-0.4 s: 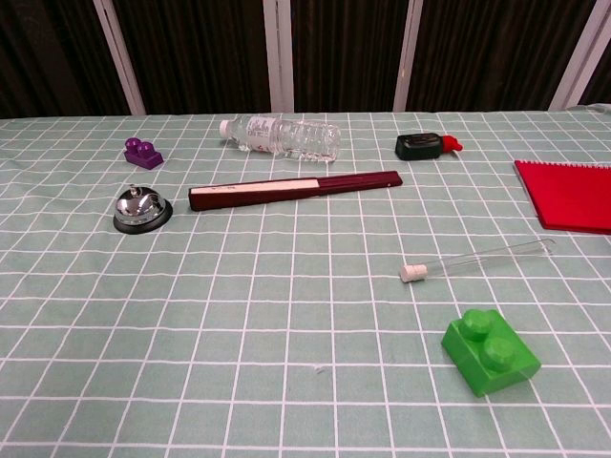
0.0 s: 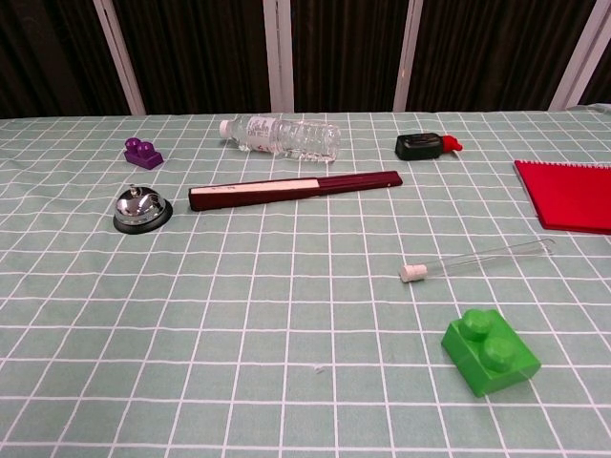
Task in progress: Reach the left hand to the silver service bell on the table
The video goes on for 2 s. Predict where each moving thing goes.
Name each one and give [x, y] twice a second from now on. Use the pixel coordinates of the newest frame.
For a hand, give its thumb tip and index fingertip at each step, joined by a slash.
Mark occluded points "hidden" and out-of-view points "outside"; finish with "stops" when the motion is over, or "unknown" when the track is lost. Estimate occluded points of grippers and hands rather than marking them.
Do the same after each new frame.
left robot hand: outside outside [38, 214]/[90, 158] [95, 218]/[140, 169] [107, 237]/[149, 189]

